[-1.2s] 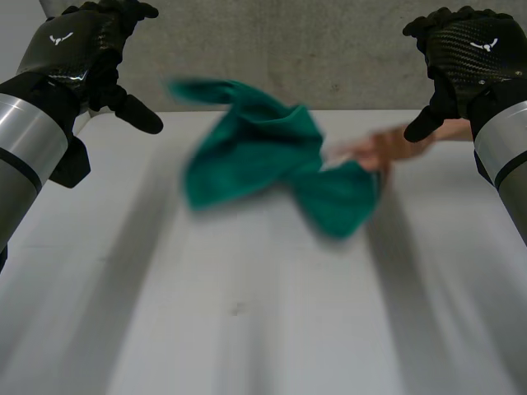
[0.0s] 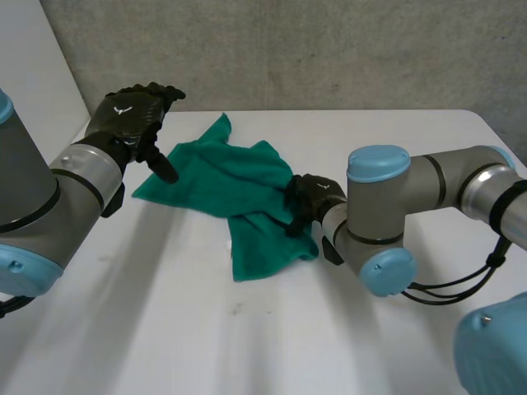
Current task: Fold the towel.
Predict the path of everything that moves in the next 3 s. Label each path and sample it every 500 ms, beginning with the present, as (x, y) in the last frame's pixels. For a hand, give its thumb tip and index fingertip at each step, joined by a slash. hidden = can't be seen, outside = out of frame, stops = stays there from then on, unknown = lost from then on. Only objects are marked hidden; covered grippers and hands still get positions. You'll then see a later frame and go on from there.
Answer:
green towel: (236, 196) (263, 155) (284, 197) (293, 176) (295, 199) (310, 182) (295, 210)
left robot hand: (174, 179)/(184, 95) (176, 201)/(182, 128) (218, 264)/(207, 197) (234, 245)/(231, 220) (218, 223)/(214, 196) (262, 238)/(250, 205) (230, 227)/(225, 201)
right robot hand: (289, 232)/(287, 206) (301, 71)/(294, 59) (290, 99)/(285, 87) (292, 71)/(289, 59) (296, 98)/(294, 86) (298, 73)/(294, 61) (337, 124)/(332, 111)

